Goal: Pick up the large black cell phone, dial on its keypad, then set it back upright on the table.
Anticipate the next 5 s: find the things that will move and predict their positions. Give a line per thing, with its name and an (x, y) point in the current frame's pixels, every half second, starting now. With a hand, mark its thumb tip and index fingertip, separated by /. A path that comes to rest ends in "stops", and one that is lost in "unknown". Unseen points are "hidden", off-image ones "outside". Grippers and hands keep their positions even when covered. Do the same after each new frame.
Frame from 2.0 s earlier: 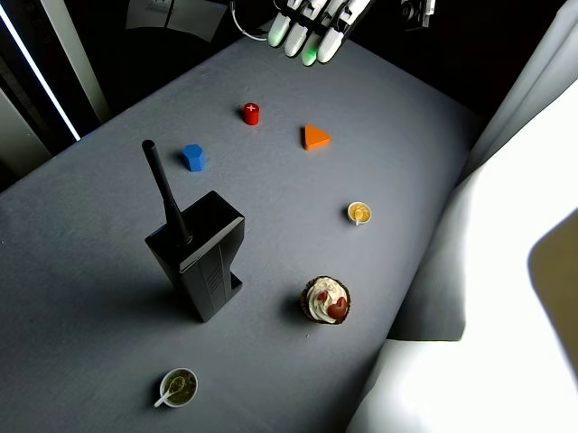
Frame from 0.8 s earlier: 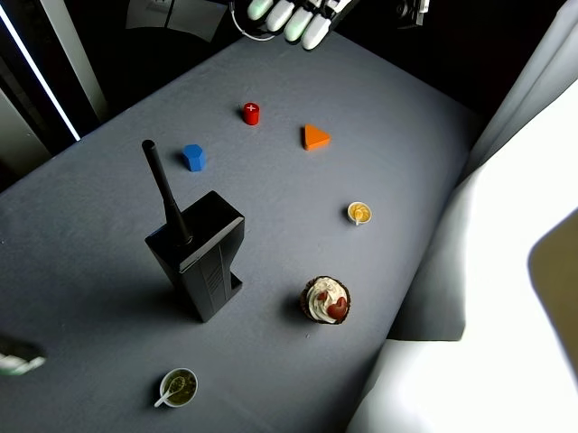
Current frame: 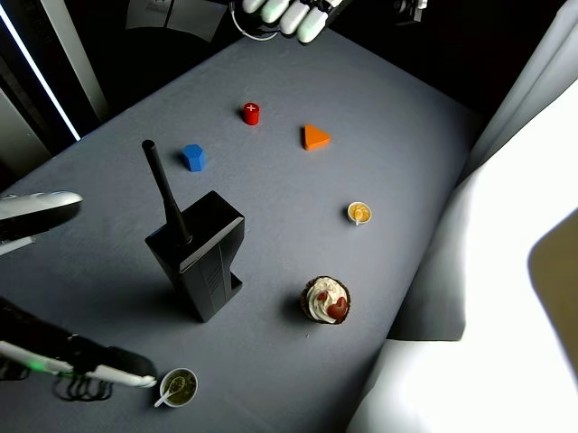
large black cell phone with antenna: (198, 249) (198, 249) (198, 249) (199, 250) (202, 252) (205, 249) (207, 235) (241, 175) (263, 87) (272, 53) (276, 59)
left robot hand: (81, 200)/(156, 375) (135, 187)/(207, 331) (155, 209)/(225, 348) (177, 215)/(243, 350) (189, 216)/(260, 334) (197, 211)/(264, 287) (202, 192)/(253, 225) (234, 133)/(301, 161) (238, 41)/(335, 59) (240, 8)/(346, 20) (243, 14)/(349, 27)
right robot hand: (271, 0)/(248, 12) (267, 0)/(243, 11) (266, 0)/(240, 16) (266, 0)/(239, 17) (265, 0)/(238, 18) (264, 0)/(238, 18) (264, 0)/(237, 18) (268, 0)/(238, 31) (298, 18)/(269, 50) (319, 37)/(290, 77) (324, 45)/(294, 91)

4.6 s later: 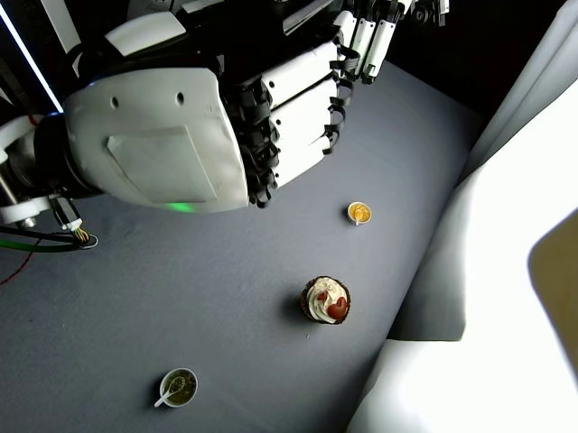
large black cell phone with antenna: (274, 46) (276, 62) (279, 75) (285, 77) (286, 78) (286, 84) (289, 83) (289, 83) (285, 89) (277, 136) (264, 184)
left robot hand: (240, 1)/(349, 13) (244, 17)/(349, 31) (248, 30)/(351, 45) (252, 32)/(357, 47) (253, 32)/(359, 48) (253, 39)/(363, 56) (256, 38)/(366, 54) (255, 38)/(365, 55) (251, 41)/(363, 60) (254, 83)/(354, 108) (251, 132)/(333, 160)
right robot hand: (323, 41)/(294, 82) (324, 47)/(293, 93) (322, 55)/(290, 105) (315, 73)/(281, 121) (314, 84)/(282, 130) (315, 88)/(282, 134) (329, 85)/(298, 133) (321, 94)/(284, 140) (313, 93)/(276, 138) (309, 73)/(275, 115) (301, 49)/(271, 85)

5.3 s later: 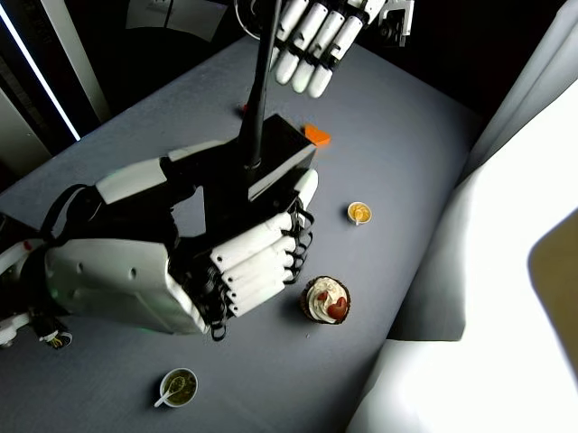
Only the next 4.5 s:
large black cell phone with antenna: (251, 193) (238, 217) (229, 227) (220, 237) (210, 249) (206, 252) (198, 252) (197, 249) (195, 248) (187, 251)
left robot hand: (238, 145)/(313, 170) (229, 171)/(296, 201) (219, 184)/(281, 212) (209, 197)/(267, 224) (196, 210)/(254, 237) (192, 213)/(250, 240) (179, 216)/(240, 240) (178, 214)/(239, 236) (175, 214)/(249, 247) (156, 195)/(256, 267)
right robot hand: (296, 36)/(267, 69) (293, 23)/(263, 62) (302, 26)/(273, 67) (311, 30)/(282, 72) (316, 29)/(287, 71) (297, 30)/(265, 73) (299, 19)/(268, 59) (336, 22)/(319, 77) (351, 38)/(347, 100) (357, 40)/(357, 103)

